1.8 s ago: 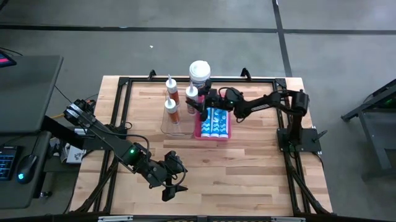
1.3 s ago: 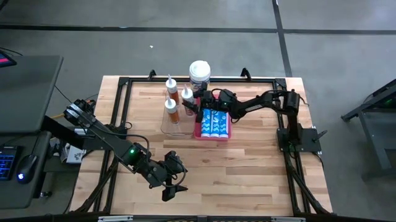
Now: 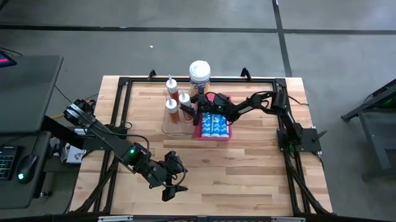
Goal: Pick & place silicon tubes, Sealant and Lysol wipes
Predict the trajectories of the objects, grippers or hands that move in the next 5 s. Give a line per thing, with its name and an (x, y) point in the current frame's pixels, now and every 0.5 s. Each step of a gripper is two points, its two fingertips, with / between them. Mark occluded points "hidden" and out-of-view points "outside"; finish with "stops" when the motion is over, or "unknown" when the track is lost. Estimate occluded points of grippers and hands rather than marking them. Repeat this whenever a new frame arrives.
robot's right gripper: (180, 107)/(182, 101) (180, 107)/(181, 101) (179, 109)/(182, 99) (179, 110)/(181, 100) (186, 108)/(189, 97) (203, 112)/(205, 100) (230, 128)/(229, 116) (242, 135)/(239, 126) (239, 136)/(239, 135) (243, 133)/(243, 133) (250, 133)/(250, 133)

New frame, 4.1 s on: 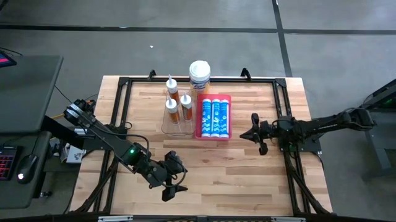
robot's left gripper: (187, 172)/(188, 189) (187, 172)/(188, 189) (187, 172)/(188, 189) (187, 172)/(188, 189) (187, 172)/(188, 189) (187, 172)/(188, 189) (188, 173)/(189, 190) (197, 151)/(198, 163) (174, 121)/(175, 129) (160, 119)/(159, 127) (154, 122)/(150, 130)
robot's right gripper: (239, 136)/(239, 136) (245, 133)/(245, 133) (250, 133)/(250, 133) (249, 131)/(249, 131) stops

